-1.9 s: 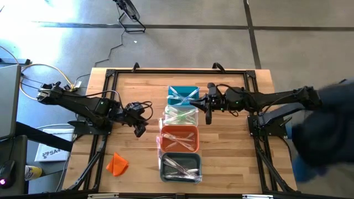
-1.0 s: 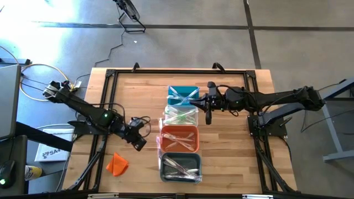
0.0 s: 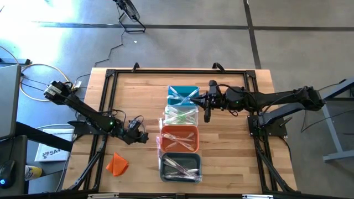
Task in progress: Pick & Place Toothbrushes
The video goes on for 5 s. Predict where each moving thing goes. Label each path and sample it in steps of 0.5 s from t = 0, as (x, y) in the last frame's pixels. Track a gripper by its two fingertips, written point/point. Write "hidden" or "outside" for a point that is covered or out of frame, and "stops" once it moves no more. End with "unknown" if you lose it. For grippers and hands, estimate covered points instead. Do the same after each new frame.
wrapped pink toothbrush: (159, 153) (159, 153) (159, 153) (156, 153) (150, 150) (144, 146) (141, 145) (141, 145) (141, 145) (141, 145) (139, 142)
robot's left gripper: (149, 139)/(149, 139) (156, 142)/(156, 142) (161, 149)/(161, 149) (156, 150)/(156, 150) (146, 145)/(146, 145) (141, 140)/(141, 140) (140, 141)/(140, 142) (138, 147)/(143, 148) (140, 149)/(146, 149) (140, 150)/(145, 150) (142, 150)/(143, 150)

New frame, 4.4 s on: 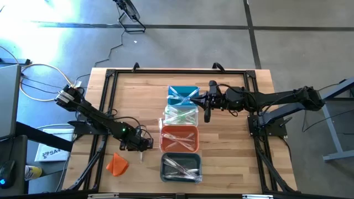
wrapped pink toothbrush: (141, 146) (140, 143) (138, 140) (138, 135) (145, 125) (152, 114) (159, 106) (165, 104) (174, 102) (177, 100) (177, 101)
robot's left gripper: (140, 150)/(146, 150) (141, 150)/(143, 150) (140, 150)/(141, 150) (138, 142)/(138, 142) (144, 132)/(144, 132) (154, 121)/(154, 121) (159, 110)/(159, 111) (167, 110)/(168, 110) (174, 107)/(175, 107) (177, 106)/(177, 107) (178, 107)/(178, 108)
robot's right gripper: (190, 99)/(190, 99) (190, 99)/(191, 99) (190, 99)/(191, 99) (190, 99)/(190, 98) (190, 97)/(190, 96) (190, 96)/(190, 96) (190, 98)/(190, 98) (190, 97)/(190, 97) (186, 101)/(187, 97) (181, 103)/(182, 97) (176, 101)/(177, 95)

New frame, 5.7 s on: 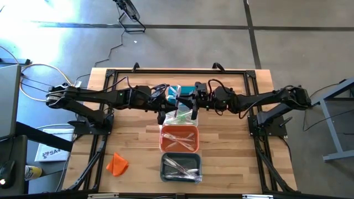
wrapped pink toothbrush: (177, 101) (177, 101) (178, 102) (181, 103) (184, 104) (186, 111) (190, 126) (187, 143) (183, 157) (180, 160) (177, 163)
robot's left gripper: (178, 107)/(178, 108) (177, 103)/(178, 108) (177, 102)/(178, 109) (170, 100)/(172, 107) (156, 96)/(158, 102) (146, 96)/(147, 103) (145, 101)/(145, 107) stops
robot's right gripper: (177, 97)/(177, 97) (177, 97)/(177, 97) (177, 97)/(177, 97) (178, 97)/(178, 96) (184, 99)/(184, 98) (185, 108)/(185, 107) (193, 122)/(193, 122) (186, 141)/(187, 140) (181, 154)/(182, 154) (178, 161)/(178, 160) (178, 163)/(178, 162)

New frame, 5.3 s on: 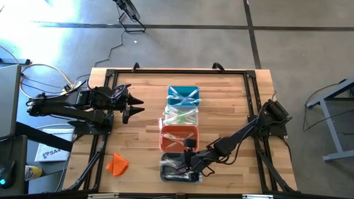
robot's left gripper: (144, 102)/(145, 109) (143, 103)/(144, 109) (143, 104)/(144, 109) (143, 104)/(144, 109) (143, 104)/(144, 109) (143, 104)/(145, 108) (143, 104)/(145, 108) (147, 107)/(149, 111) (147, 111)/(150, 113) (143, 114)/(147, 115) (143, 116)/(147, 116)
robot's right gripper: (178, 165)/(178, 161) (174, 165)/(173, 159) (178, 154)/(178, 150) (186, 145)/(185, 144) (199, 119)/(199, 119) (198, 112)/(198, 112) (195, 102)/(195, 102) (193, 97)/(193, 97) (195, 96)/(195, 96) stops

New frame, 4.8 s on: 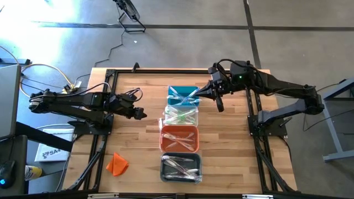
robot's left gripper: (143, 115)/(147, 116) (142, 119)/(146, 120) (143, 127)/(148, 128) (149, 132)/(154, 133) (155, 134)/(161, 134) (157, 135)/(162, 135) (156, 134)/(161, 134) (154, 127)/(160, 127) (160, 125)/(160, 125) (163, 122)/(163, 122) (160, 124)/(160, 124)

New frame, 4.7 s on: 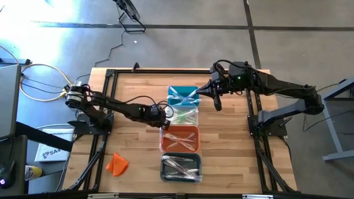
wrapped lavender toothbrush: (161, 134) (158, 135) (156, 135) (155, 136) (153, 136) stops
robot's left gripper: (163, 123)/(163, 123) (160, 125)/(160, 125) (156, 126)/(156, 126) (153, 126)/(153, 126) (148, 125)/(148, 125) (150, 122)/(150, 122) (149, 112)/(149, 112) (137, 108)/(137, 108) (140, 111)/(140, 111) (138, 111)/(138, 111) (145, 106)/(145, 106)
robot's right gripper: (196, 92)/(196, 92) (196, 92)/(196, 92) (196, 92)/(196, 92) (196, 92)/(196, 92) (196, 93)/(196, 93) (198, 98)/(198, 98) (200, 87)/(200, 87) (200, 87)/(200, 87) (199, 88)/(199, 88) (199, 92)/(199, 92) (207, 95)/(207, 94)

